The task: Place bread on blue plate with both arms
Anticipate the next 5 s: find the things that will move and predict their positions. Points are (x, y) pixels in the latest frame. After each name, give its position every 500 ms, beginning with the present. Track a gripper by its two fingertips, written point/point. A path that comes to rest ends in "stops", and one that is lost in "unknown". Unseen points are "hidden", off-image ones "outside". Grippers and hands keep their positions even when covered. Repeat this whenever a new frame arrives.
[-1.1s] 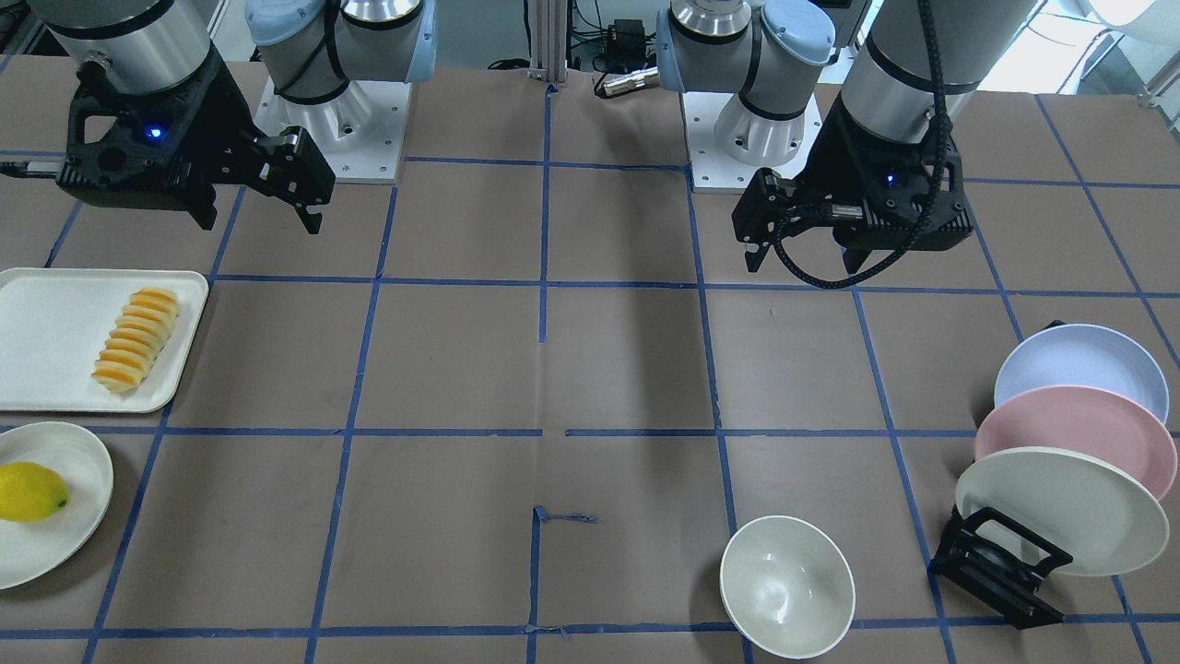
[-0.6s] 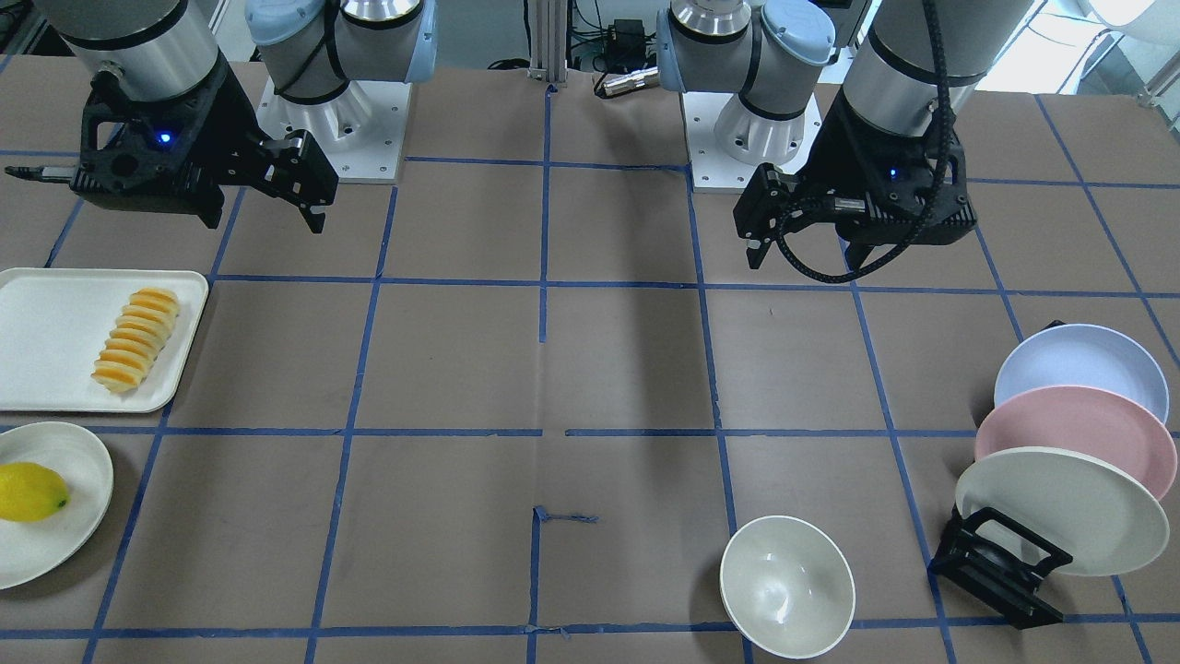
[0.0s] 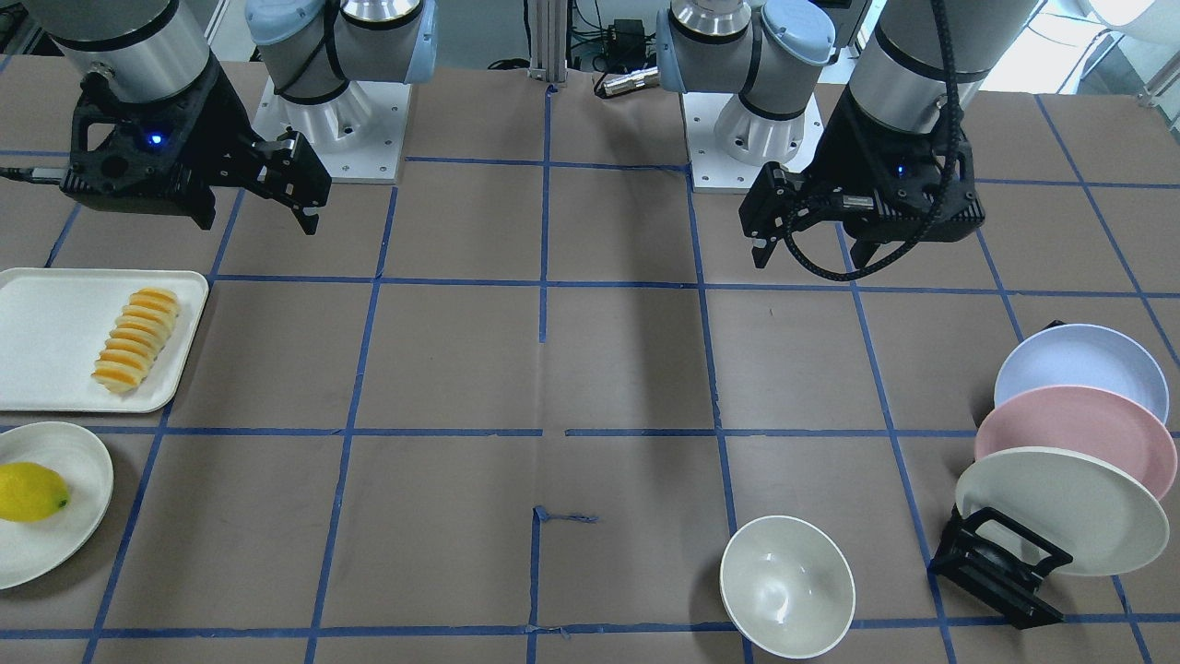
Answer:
blue plate: (1080, 382) (1080, 382) (1080, 382) (1080, 382) (1080, 382) (1080, 382) (1080, 382) (1080, 382) (1080, 382) (1079, 363) (1033, 335)
robot's left gripper: (850, 262)/(761, 261) (853, 263)/(765, 262) (908, 269)/(821, 275) (1069, 283)/(999, 304) outside/(1175, 310) outside/(1173, 316) (1168, 317)/(1135, 357) (1154, 336)/(1129, 367) (1131, 356)/(1131, 356) (1131, 339)/(1131, 339) (1123, 288)/(1123, 288)
robot's right gripper: (311, 227)/(217, 222) (309, 230)/(215, 225) (252, 254)/(163, 243) (156, 283)/(75, 272) (143, 322)/(70, 312) (147, 334)/(79, 323) (145, 343)/(79, 333) (143, 354)/(79, 344) (161, 350)/(100, 340) (158, 346)/(124, 340) (148, 335)/(132, 332)

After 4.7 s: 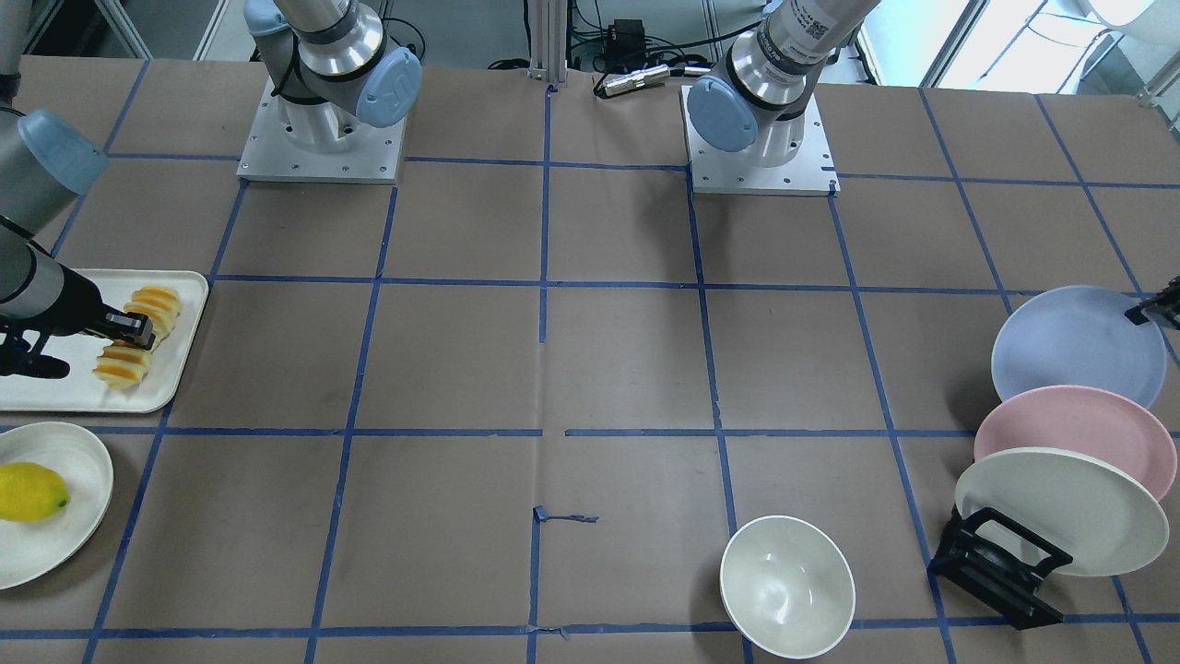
ridged yellow bread: (138, 336) (126, 320) (113, 305) (113, 292) (160, 286) (206, 280) (299, 302) (391, 324) (455, 355) (518, 386) (545, 403)
blue plate: (1079, 349) (992, 323) (905, 297) (810, 289) (685, 349) (560, 409) (557, 415) stops
robot's left gripper: (1130, 319)/(1130, 319) (1111, 260)/(1111, 260) (1034, 211)/(1034, 211) (871, 269)/(871, 269) (695, 362)/(695, 362) (626, 391)/(626, 391) (631, 418)/(620, 420) (686, 416)/(636, 430) (787, 325)/(708, 338) (815, 251)/(727, 257) (818, 245)/(729, 245)
robot's right gripper: (152, 342)/(130, 339) (143, 323)/(130, 321) (124, 311)/(115, 310) (117, 297)/(107, 295) (163, 284)/(153, 283) (214, 287)/(204, 286) (288, 290)/(278, 289) (399, 319)/(389, 319) (498, 375)/(489, 375) (550, 399)/(541, 399) (551, 402)/(536, 400)

